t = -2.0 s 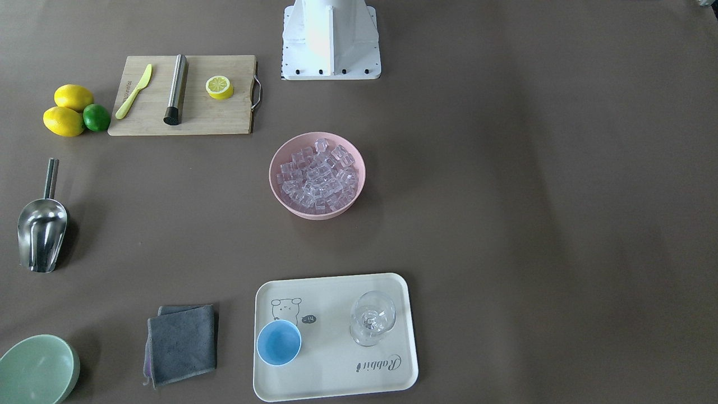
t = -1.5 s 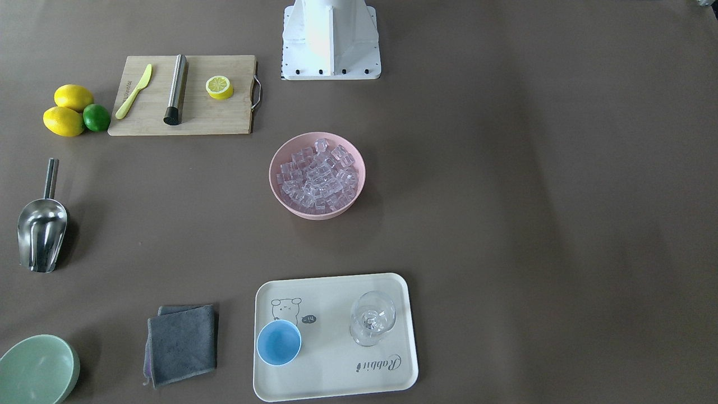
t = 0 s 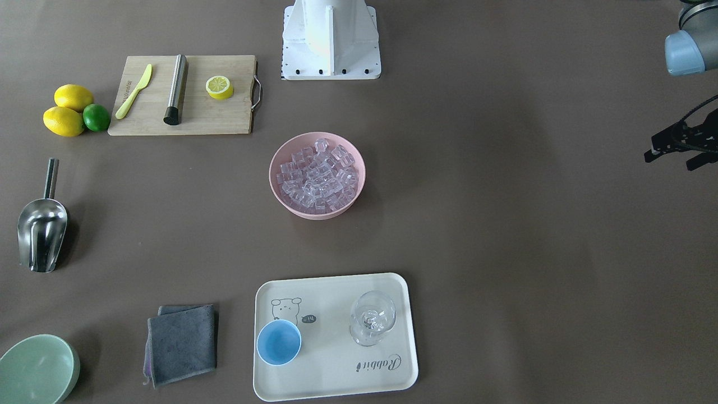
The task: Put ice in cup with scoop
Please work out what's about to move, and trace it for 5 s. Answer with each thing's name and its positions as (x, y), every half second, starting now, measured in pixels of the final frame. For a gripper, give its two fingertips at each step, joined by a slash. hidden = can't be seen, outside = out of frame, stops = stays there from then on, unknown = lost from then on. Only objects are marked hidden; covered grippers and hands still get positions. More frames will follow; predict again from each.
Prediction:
metal scoop: (43, 226) (43, 226) (43, 226) (43, 226) (43, 224) (45, 220) (46, 217) (51, 208) (56, 208) (61, 209) (66, 207)
robot's left gripper: (687, 167)/(648, 159) (620, 177)/(580, 159) (574, 172)/(537, 149) (573, 173)/(537, 150) (600, 180)/(562, 161) (653, 183)/(612, 170) (652, 182)/(611, 170) (644, 183)/(604, 169) (636, 182)/(596, 167) (632, 183)/(591, 168) (600, 181)/(561, 162)
robot's right gripper: outside (13, 159)/outside (45, 166)/(4, 167) (64, 181)/(23, 183) (72, 185)/(33, 187) (64, 184)/(46, 185) (64, 175)/(54, 176) (69, 163)/(59, 163) (75, 165)/(65, 166) stops

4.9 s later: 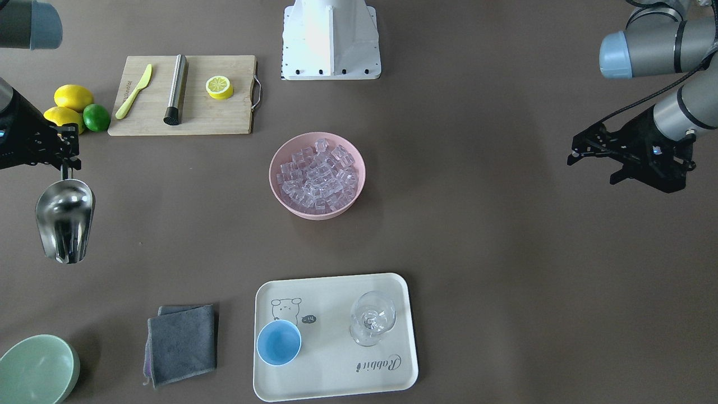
metal scoop: (65, 210) (73, 193) (82, 175) (101, 153) (120, 131) (141, 112) (169, 105) (198, 98) (218, 104) (230, 119) (237, 134)
robot's left gripper: (608, 181)/(569, 163) (558, 182)/(521, 158) (519, 181)/(487, 151) (485, 187)/(456, 151) (455, 211)/(432, 174) (432, 210)/(418, 174) (404, 216)/(396, 181) (379, 213)/(372, 179) (371, 209)/(365, 176) (362, 207)/(355, 174) (360, 207)/(353, 174)
robot's right gripper: (79, 167)/(68, 169) (81, 163)/(70, 166) (81, 141)/(70, 147) (66, 127)/(56, 135) (75, 101)/(68, 109) (81, 88)/(74, 96) (115, 79)/(110, 88) (136, 73)/(132, 81) (160, 86)/(158, 95) (180, 106)/(179, 114) (185, 121)/(184, 129)

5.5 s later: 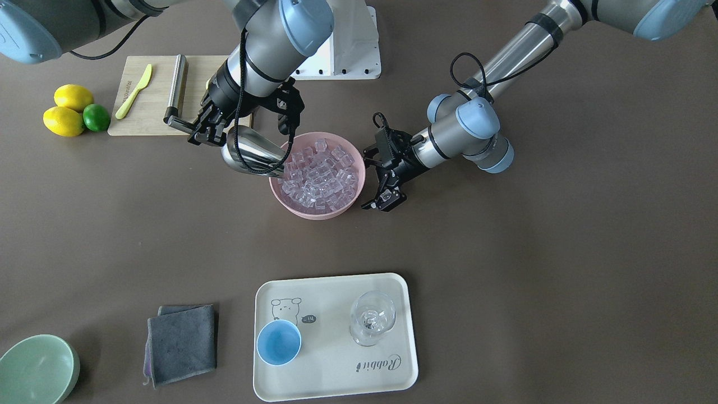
metal scoop: (243, 147) (255, 160) (263, 168) (267, 168) (259, 159) (250, 151) (248, 155) (250, 165) (254, 169) (258, 169) (264, 171)
robot's right gripper: (195, 132)/(194, 142) (204, 143)/(202, 152) (210, 152)/(209, 161) (214, 153)/(213, 162) (207, 132)/(207, 142) (195, 132)/(195, 142) (194, 141)/(194, 151) (197, 148)/(196, 158) (202, 153)/(201, 163) (208, 151)/(206, 161) (222, 155)/(220, 164)

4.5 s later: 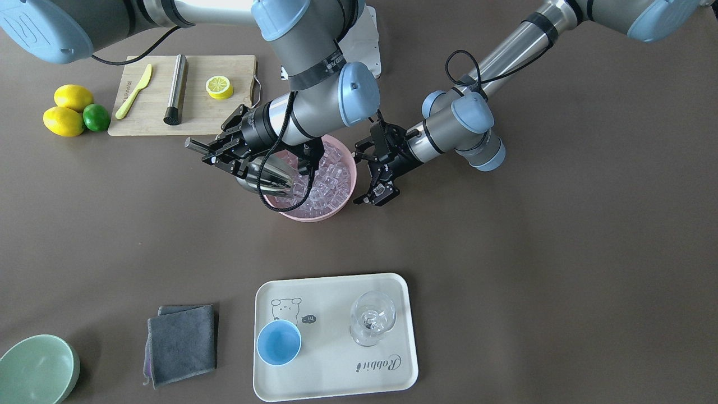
metal scoop: (258, 169) (264, 171) (270, 173) (275, 175) (279, 176) (284, 175) (289, 173) (286, 164) (278, 151) (258, 162) (227, 201)
clear ice cube: (301, 185) (305, 186) (309, 187) (313, 189) (317, 189) (321, 186) (325, 184) (308, 172) (279, 155) (250, 163) (222, 198)
robot's right gripper: (208, 151)/(207, 161) (222, 155)/(221, 164) (223, 156)/(220, 164) (218, 157)/(215, 165) (237, 162)/(233, 169) (246, 165)/(242, 172) (246, 168)/(241, 175) (238, 145)/(234, 152) (235, 135)/(229, 142) (241, 141)/(234, 148) (234, 169)/(226, 175)

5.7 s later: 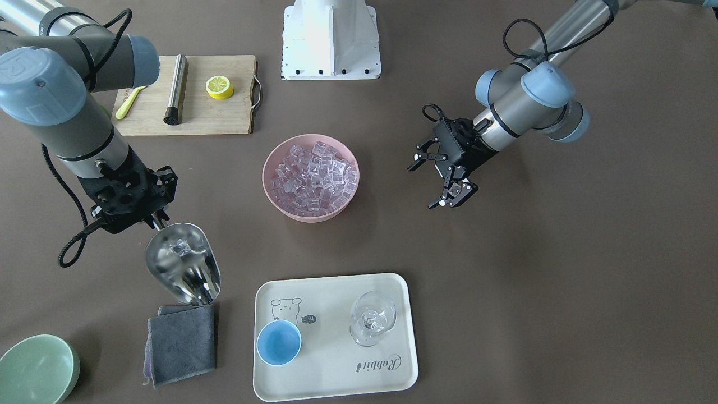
metal scoop: (181, 257) (193, 268) (206, 280) (219, 290) (233, 277) (248, 264) (256, 257) (254, 261) (193, 259) (108, 242) (11, 211)
clear ice cube: (182, 248) hidden hidden hidden hidden hidden hidden (280, 347) stops
robot's left gripper: (427, 208)/(408, 174) (476, 214)/(447, 182) (563, 221)/(524, 193) (687, 198)/(641, 185) outside/(702, 157) outside/(711, 144) stops
robot's right gripper: (166, 218)/(156, 224) (144, 238)/(133, 242) (187, 244)/(175, 247) (221, 221)/(209, 223) (235, 194)/(223, 197) (235, 187)/(224, 191) (236, 193)/(225, 197) (236, 196)/(224, 200) (197, 201)/(184, 205) (102, 163)/(88, 166) (16, 151)/(3, 153)

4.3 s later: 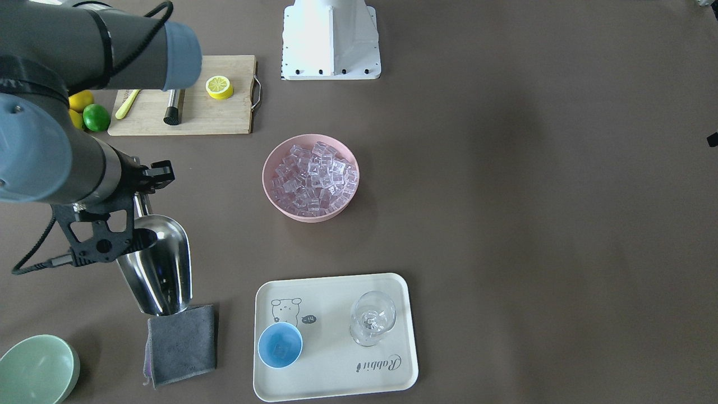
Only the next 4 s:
metal scoop: (155, 257) (58, 226) (0, 212) (0, 222) (3, 229) (9, 233) (15, 237) stops
robot's right gripper: (152, 187)/(139, 191) (51, 149)/(37, 151) (6, 157)/outside (9, 177)/outside (25, 187)/(15, 188) (34, 191)/(19, 192) (37, 187)/outside outside outside

